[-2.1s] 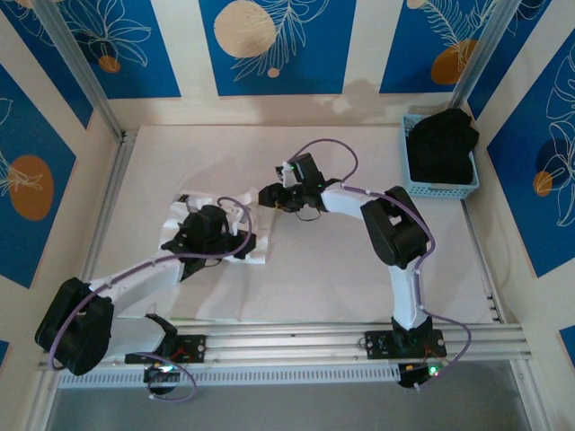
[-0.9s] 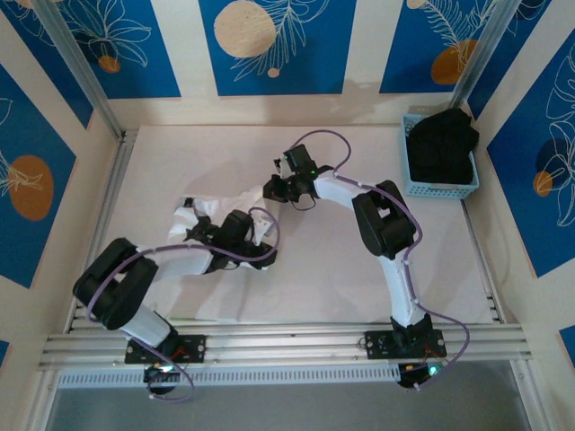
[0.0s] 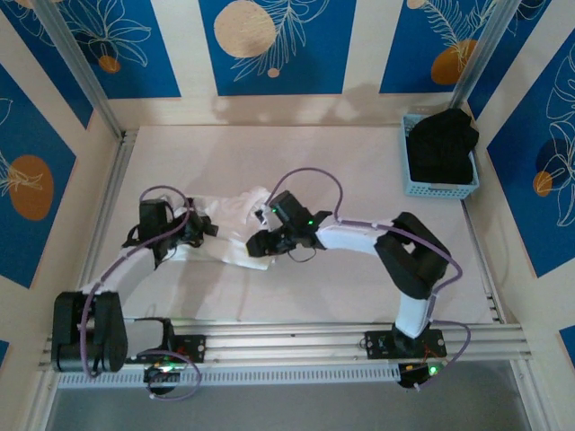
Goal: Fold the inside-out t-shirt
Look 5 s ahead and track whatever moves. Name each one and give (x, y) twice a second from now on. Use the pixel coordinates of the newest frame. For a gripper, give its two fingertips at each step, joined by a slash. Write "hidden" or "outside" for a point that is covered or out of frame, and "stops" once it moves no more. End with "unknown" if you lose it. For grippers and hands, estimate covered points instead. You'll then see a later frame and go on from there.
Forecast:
white t-shirt with black print: (226, 230) (236, 225) (273, 242) (270, 243) stops
robot's left gripper: (180, 228)/(195, 219) (204, 246)/(218, 238) (290, 267)/(304, 270) (237, 240)/(250, 237) (240, 258)/(240, 258) (227, 258)/(240, 255) (229, 214)/(242, 210) (248, 203)/(248, 203) (249, 196)/(250, 196) (237, 201)/(251, 197) (239, 202)/(255, 198)
robot's right gripper: (249, 250)/(259, 249) (270, 238)/(279, 239) (309, 188)/(320, 190) (285, 247)/(296, 245) (289, 256)/(300, 256) (291, 251)/(302, 250) (293, 234)/(305, 234) (295, 234)/(306, 234) (303, 229)/(315, 230) (305, 210)/(321, 215) (300, 207)/(317, 212)

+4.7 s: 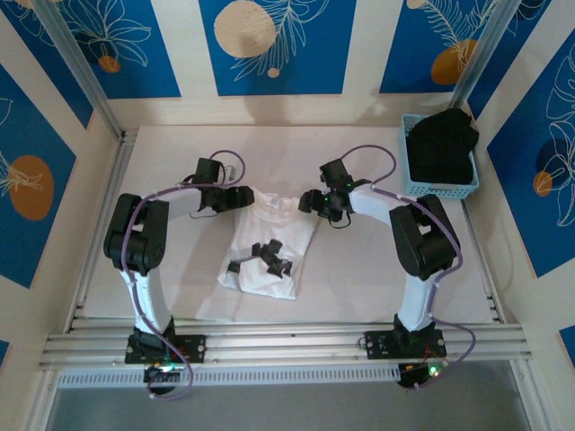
white t-shirt with black print: (268, 243) (268, 243) (267, 243) (267, 225) (268, 203) (271, 167) (282, 180) (282, 181) (291, 239) (291, 250) (292, 251)
robot's left gripper: (234, 203)/(251, 199) (241, 202)/(254, 199) (251, 203)/(253, 202) (246, 198)/(247, 198) (235, 164)/(236, 164) (227, 147)/(228, 147) (238, 150)/(239, 150) (247, 166)/(248, 167) (261, 233)/(262, 233) (258, 233)/(259, 233) (247, 227)/(262, 228)
robot's right gripper: (304, 207)/(321, 213) (297, 206)/(312, 211) (297, 207)/(301, 209) (299, 198)/(300, 198) (297, 166)/(298, 166) (301, 145)/(302, 144) (313, 141)/(315, 140) (309, 156)/(310, 155) (313, 235)/(314, 235) (323, 235)/(324, 235) (322, 232)/(332, 235)

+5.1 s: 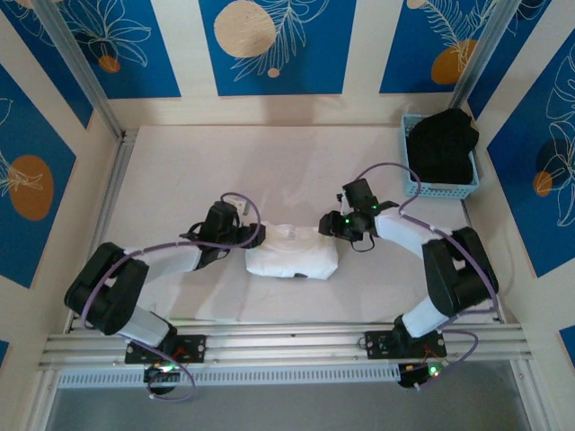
white t-shirt with black print: (292, 251) (295, 252) (304, 252) (266, 228) (223, 205) (169, 190) (155, 189) stops
robot's left gripper: (244, 227)/(261, 229) (252, 246)/(271, 246) (275, 246)/(280, 246) (259, 227)/(259, 227) (199, 182)/(199, 182) (142, 178)/(142, 179) (110, 171)/(129, 179) (121, 188)/(151, 174) (140, 222)/(167, 208) (163, 214)/(193, 212) (165, 204)/(196, 203)
robot's right gripper: (323, 229)/(336, 232) (326, 227)/(343, 230) (324, 228)/(342, 231) (321, 226)/(340, 225) (314, 224)/(335, 219) (321, 225)/(341, 221) (321, 225)/(342, 222) (328, 215)/(356, 213) (371, 201)/(404, 206) (373, 207)/(404, 210) (368, 204)/(398, 205)

